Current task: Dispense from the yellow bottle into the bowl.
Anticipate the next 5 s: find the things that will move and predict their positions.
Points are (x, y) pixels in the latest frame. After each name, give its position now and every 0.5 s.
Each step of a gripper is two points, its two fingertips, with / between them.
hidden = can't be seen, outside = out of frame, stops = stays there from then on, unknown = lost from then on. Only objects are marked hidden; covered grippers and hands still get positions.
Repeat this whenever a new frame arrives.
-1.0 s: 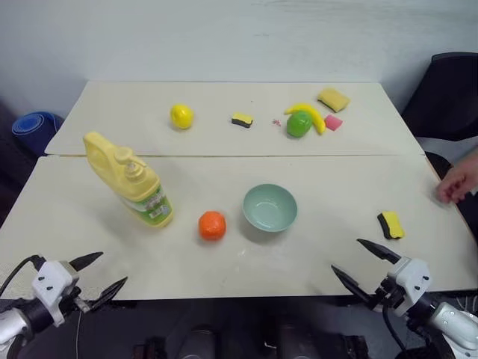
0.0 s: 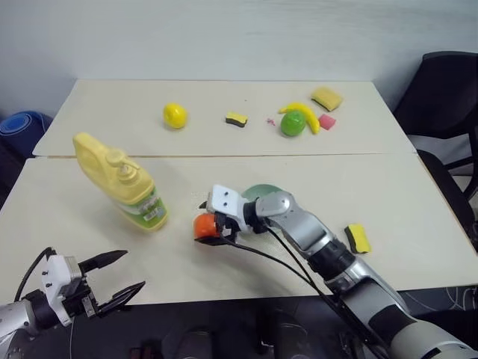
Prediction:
orange fruit: (207, 227) (255, 221) (316, 209) (356, 206) (344, 192) (354, 182) (351, 179) (341, 177) (347, 177) (344, 177) (342, 177)
green bowl: (264, 209) (268, 208) (275, 208) (272, 206) (275, 206) (276, 206) (268, 203) (229, 190) (172, 180) (160, 177) (157, 177)
left gripper: (128, 251)/(146, 282) (142, 244)/(160, 276) (157, 235)/(174, 267) (174, 224)/(190, 257) (174, 222)/(189, 254) (157, 229)/(175, 258) (133, 225)/(153, 249) (90, 195)/(105, 206) (103, 120)/(107, 123) (121, 135)/(124, 138) (123, 141)/(126, 144)
right gripper: (194, 239)/(199, 207) (249, 235)/(254, 208) (311, 225)/(318, 201) (351, 224)/(362, 204) (333, 230)/(347, 207) (280, 242)/(284, 215) (257, 229)/(260, 217) (228, 220)/(232, 210) (184, 215)/(184, 203) (172, 212)/(173, 197) (168, 211)/(169, 197)

